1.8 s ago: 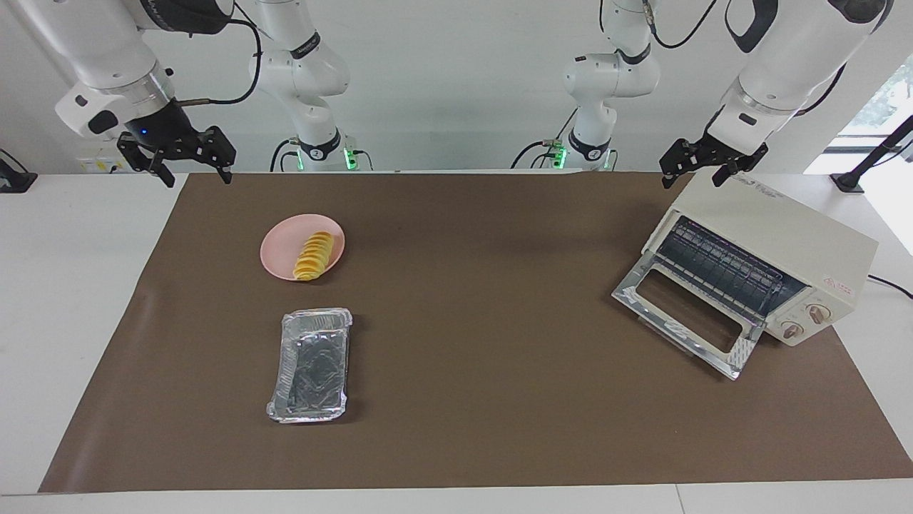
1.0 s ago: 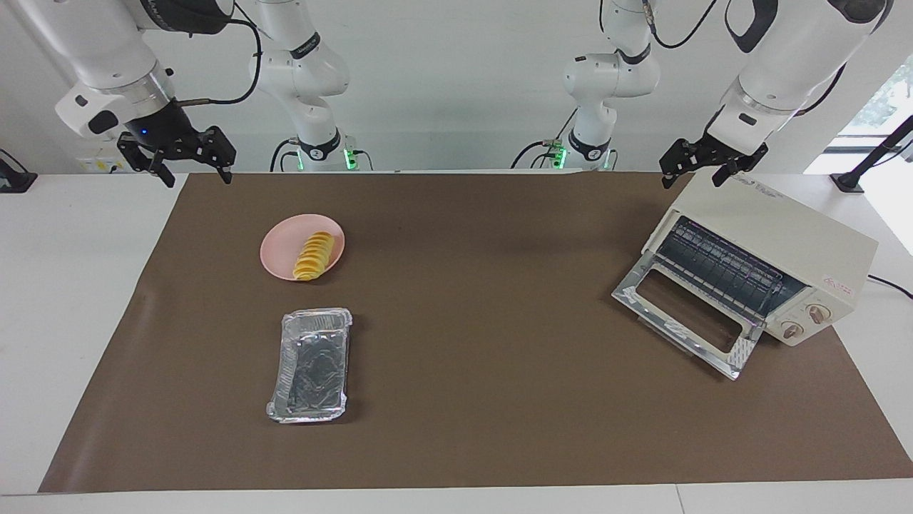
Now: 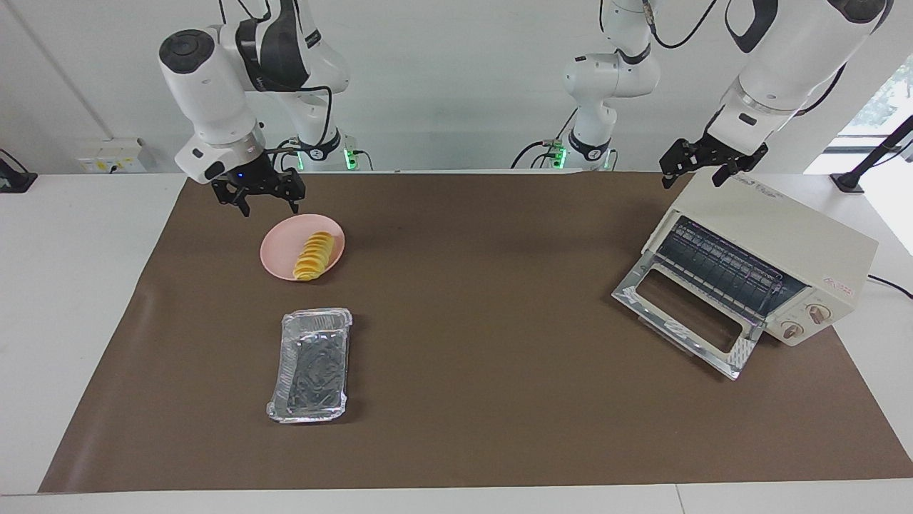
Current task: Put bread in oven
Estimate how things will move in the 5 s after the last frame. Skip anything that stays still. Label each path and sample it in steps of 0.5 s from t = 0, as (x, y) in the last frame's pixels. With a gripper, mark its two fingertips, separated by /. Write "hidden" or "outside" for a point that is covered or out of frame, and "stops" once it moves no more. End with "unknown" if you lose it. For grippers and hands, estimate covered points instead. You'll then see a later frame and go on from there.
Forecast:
yellow ridged bread: (314, 256) (314, 256) (314, 256) (314, 256) (313, 258) (309, 264) (305, 284) (307, 324) (311, 358) (312, 366) (317, 370)
robot's right gripper: (254, 216)/(299, 213) (278, 242)/(319, 239) (291, 264)/(329, 261) (297, 269)/(327, 266) (308, 271)/(316, 270) (302, 274)/(308, 273) (297, 295)/(303, 295) (298, 343)/(305, 343) (299, 374)/(305, 373) (306, 377)/(312, 377) (304, 381)/(324, 379)

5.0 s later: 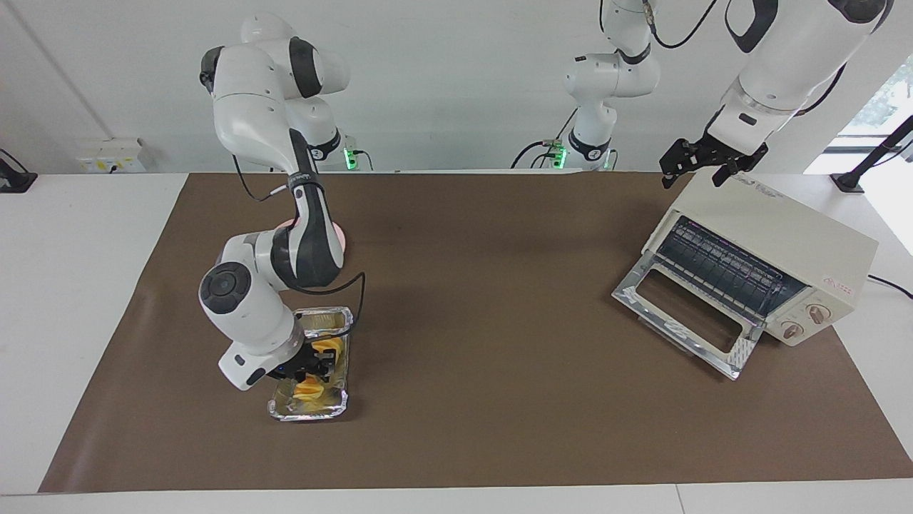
yellow ridged bread: (317, 370) (315, 371) (315, 371) (315, 371) (314, 371) (313, 369) (321, 359) (386, 334) (478, 313) (495, 315) (497, 316)
aluminium foil tray: (311, 366) (311, 366) (311, 366) (311, 366) (309, 365) (309, 362) (318, 351) (386, 325) (482, 304) (498, 306) (500, 307)
robot's right gripper: (304, 381)/(324, 379) (285, 374)/(329, 369) (256, 377)/(302, 371) (248, 386)/(293, 379) (268, 385)/(286, 382) (280, 384)/(281, 384) (287, 370)/(288, 370) (380, 335)/(380, 335) (458, 320)/(458, 320) (466, 325)/(467, 325) (464, 324)/(479, 323)

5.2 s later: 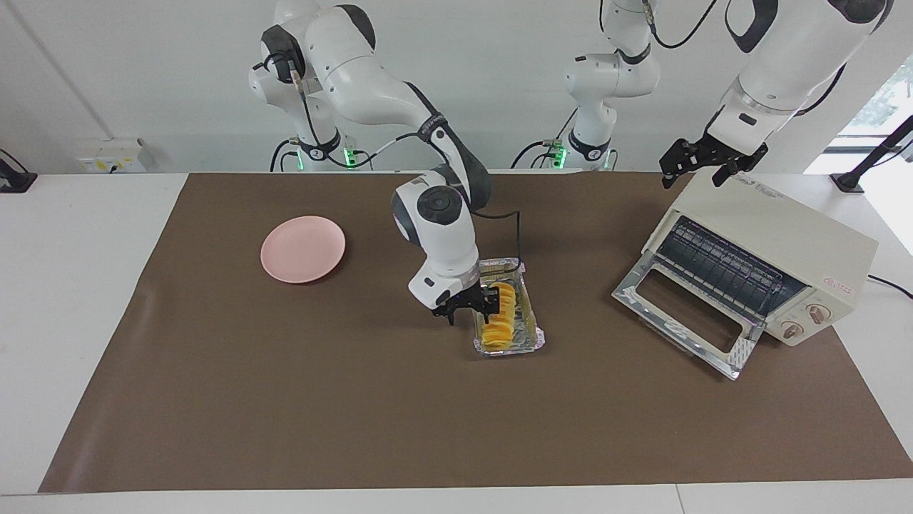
robot's left gripper: (669, 185)/(716, 182) (669, 185)/(716, 182) (671, 187)/(718, 185) (676, 191)/(723, 189) (639, 216)/(687, 212) (544, 286)/(591, 287) (483, 301)/(527, 299) (457, 316)/(498, 314) (449, 311)/(488, 309) (454, 309)/(476, 307) (473, 308)/(474, 308)
robot's right gripper: (455, 323)/(483, 322) (372, 317)/(417, 322) (227, 298)/(277, 296) (170, 225)/(223, 219) (174, 211)/(227, 207) (174, 204)/(227, 201) (172, 185)/(225, 182) stops

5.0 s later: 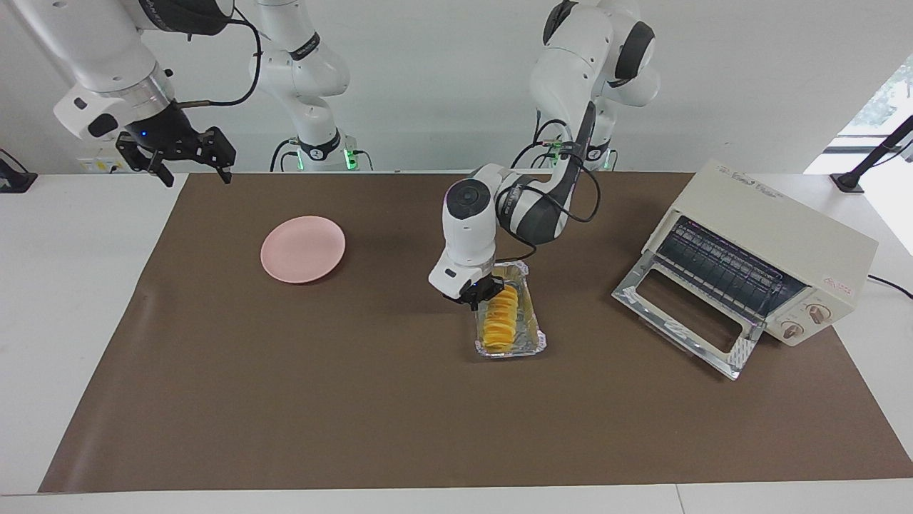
yellow ridged bread: (501, 318) (534, 331) (668, 320) (705, 293) (716, 280) (722, 274) stops
aluminium foil tray: (505, 310) (540, 325) (673, 315) (709, 290) (719, 277) (723, 271) stops
robot's left gripper: (473, 308)/(474, 308) (551, 333)/(551, 332) (666, 327)/(666, 326) (691, 302)/(692, 301) (702, 294)/(702, 294) (711, 287)/(711, 286) (708, 278)/(709, 278) (703, 281)/(711, 273) (696, 300)/(727, 273) (707, 294)/(743, 269) (703, 211)/(753, 207)

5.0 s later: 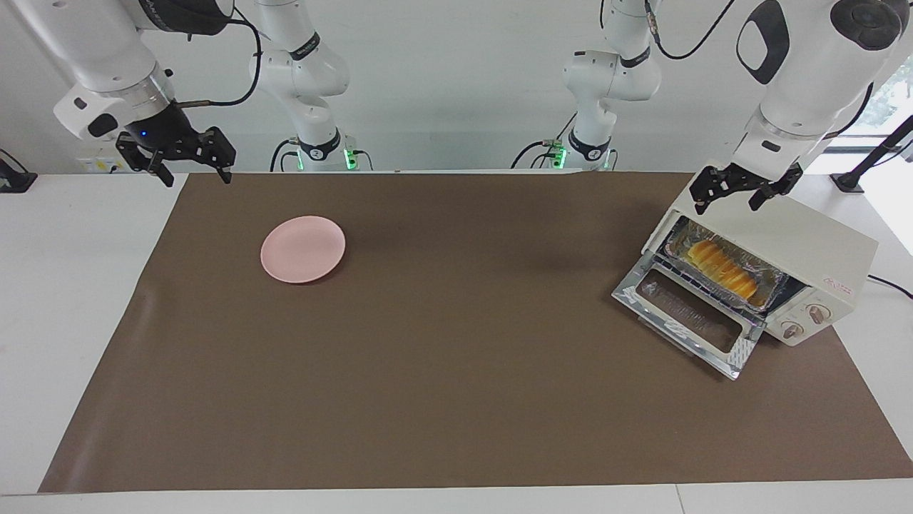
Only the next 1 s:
robot's left gripper: (703, 211)/(753, 207) (699, 195)/(748, 192) (690, 190)/(738, 188)

